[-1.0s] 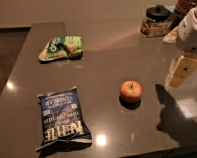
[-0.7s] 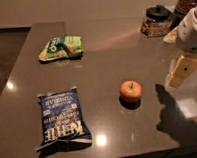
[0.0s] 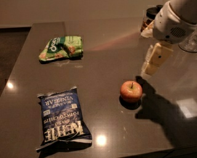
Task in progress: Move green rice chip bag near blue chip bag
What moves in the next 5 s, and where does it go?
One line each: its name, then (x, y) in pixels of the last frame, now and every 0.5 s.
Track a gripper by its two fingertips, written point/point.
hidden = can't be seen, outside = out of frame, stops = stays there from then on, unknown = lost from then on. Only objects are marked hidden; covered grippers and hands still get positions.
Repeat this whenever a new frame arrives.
green rice chip bag: (62, 48) (62, 48) (62, 48) (62, 48) (62, 48) (62, 48) (62, 48) (62, 48) (62, 48) (60, 50) (57, 53)
robot gripper: (145, 77)/(142, 35) (114, 72)/(117, 30) (92, 64)/(98, 28) (77, 58)/(85, 26) (76, 58)/(84, 27) (74, 58)/(82, 28) (70, 57)/(77, 30) (66, 56)/(72, 33) (65, 56)/(70, 36) (65, 54)/(67, 44) (63, 55)/(64, 46)

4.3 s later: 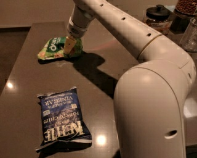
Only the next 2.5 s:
green rice chip bag: (61, 48) (58, 52) (55, 55) (52, 60) (52, 68) (52, 70)
robot gripper: (66, 54)/(68, 44) (64, 55)/(65, 45) (62, 56)/(62, 47) (60, 59)/(59, 50) (62, 66)/(59, 56) (62, 67)/(59, 57)

